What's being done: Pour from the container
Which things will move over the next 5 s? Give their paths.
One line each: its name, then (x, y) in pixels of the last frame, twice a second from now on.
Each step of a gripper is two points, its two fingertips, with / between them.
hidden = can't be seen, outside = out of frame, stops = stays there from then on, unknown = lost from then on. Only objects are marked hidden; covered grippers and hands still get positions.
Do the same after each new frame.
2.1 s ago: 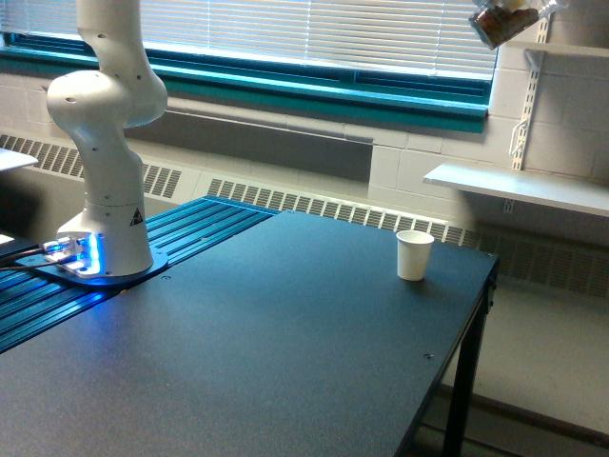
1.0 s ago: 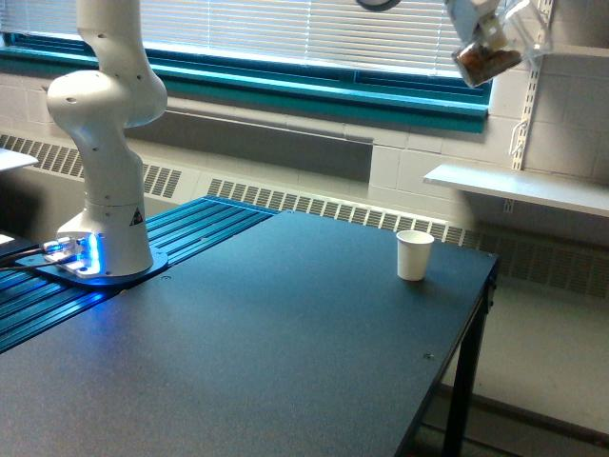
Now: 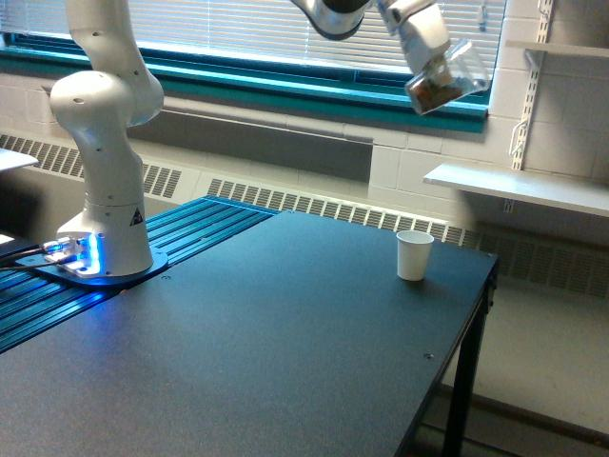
clear plastic cup: (448, 79) (433, 98) (418, 117) (404, 135) (395, 153) (387, 171) (382, 185) (382, 195) (382, 201) (382, 205) (383, 208)
brown beans: (434, 96) (419, 114) (404, 132) (391, 150) (382, 165) (373, 182) (369, 197) (368, 205) (368, 210) (369, 214) (370, 217)
gripper: (445, 89)/(444, 89) (421, 115)/(420, 115) (408, 129)/(407, 129) (400, 143)/(399, 143) (391, 160)/(390, 160) (382, 179)/(381, 178) (377, 193)/(376, 192) (376, 202)/(375, 201) (377, 206)/(376, 205) (376, 211)/(375, 210) (376, 214)/(375, 213)

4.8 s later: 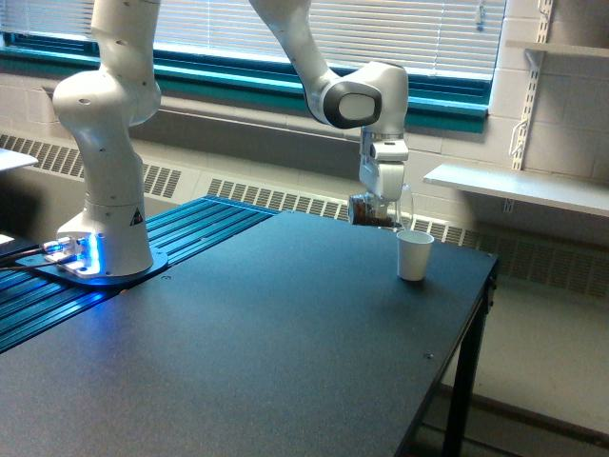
brown beans: (369, 216) (372, 218) (376, 220) (379, 222) (384, 225) (388, 228) (392, 231) (398, 235) (404, 241) (409, 247) (413, 251)

